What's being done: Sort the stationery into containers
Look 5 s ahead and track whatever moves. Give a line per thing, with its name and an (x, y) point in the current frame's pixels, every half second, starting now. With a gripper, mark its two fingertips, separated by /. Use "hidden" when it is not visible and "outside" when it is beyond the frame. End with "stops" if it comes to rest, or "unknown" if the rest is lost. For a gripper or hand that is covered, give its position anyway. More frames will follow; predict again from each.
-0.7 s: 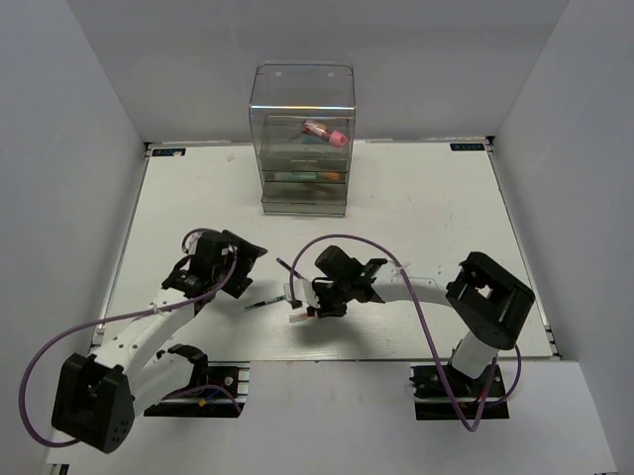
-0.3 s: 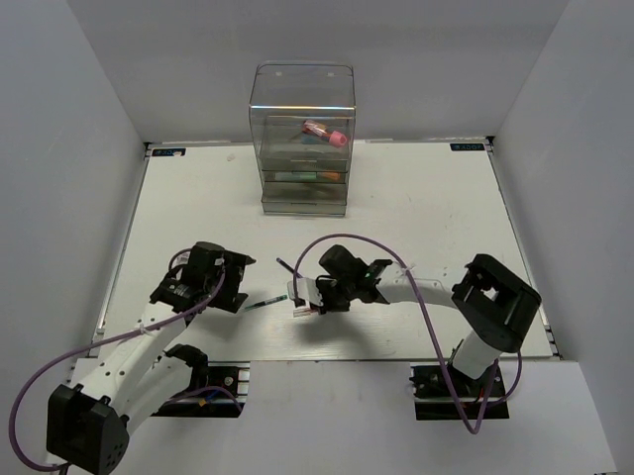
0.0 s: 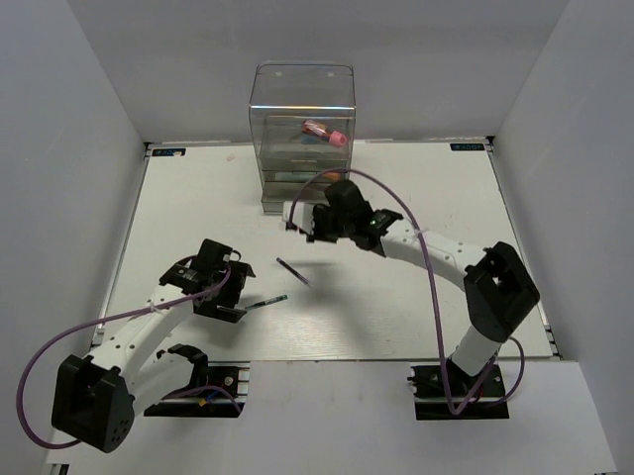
red and white pen: (308, 232) hidden (309, 208) stops
green pen: (266, 303) (266, 303) (266, 303) (268, 300) (273, 287) (288, 233) (295, 204) (301, 192) hidden hidden hidden
robot's left gripper: (244, 310)/(252, 278) (247, 313)/(256, 281) (249, 316)/(257, 289) (256, 308)/(261, 295) (264, 290)/(265, 287) (279, 225)/(280, 222) (290, 200)/(291, 198) (291, 195)/(293, 181) (288, 202)/(293, 184) (236, 251)/(251, 227) (220, 273)/(235, 247)
robot's right gripper: (309, 229)/(309, 229) (311, 187)/(311, 187) (312, 200)/(314, 188) (321, 222)/(330, 194) (332, 226)/(344, 200) (343, 241)/(352, 221) (347, 245)/(355, 225) (346, 249)/(355, 228) (329, 266)/(332, 244) (302, 285)/(306, 264) (296, 279)/(300, 266)

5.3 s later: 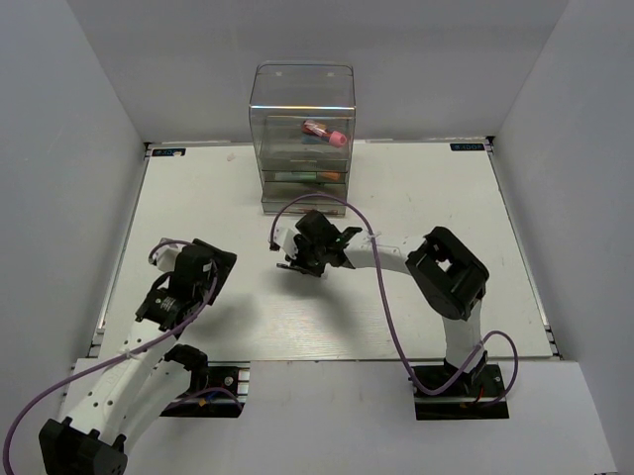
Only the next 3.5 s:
purple pen: (301, 270) (312, 233) (312, 213) hidden hidden hidden hidden hidden
clear plastic drawer: (304, 201) (304, 201) (304, 201) (304, 201) (304, 201) (304, 194) (304, 183) (304, 182)
robot's left gripper: (219, 280)/(233, 255) (221, 282)/(235, 257) (223, 285)/(237, 259) (225, 283)/(239, 258) (228, 280)/(242, 256) (231, 279)/(244, 254) stops
robot's right gripper: (304, 269)/(304, 269) (316, 228)/(316, 228) (311, 189)/(311, 189) (312, 197)/(314, 184) (305, 220)/(305, 220) (313, 211)/(313, 211) (314, 190)/(314, 190) (313, 201)/(314, 199)

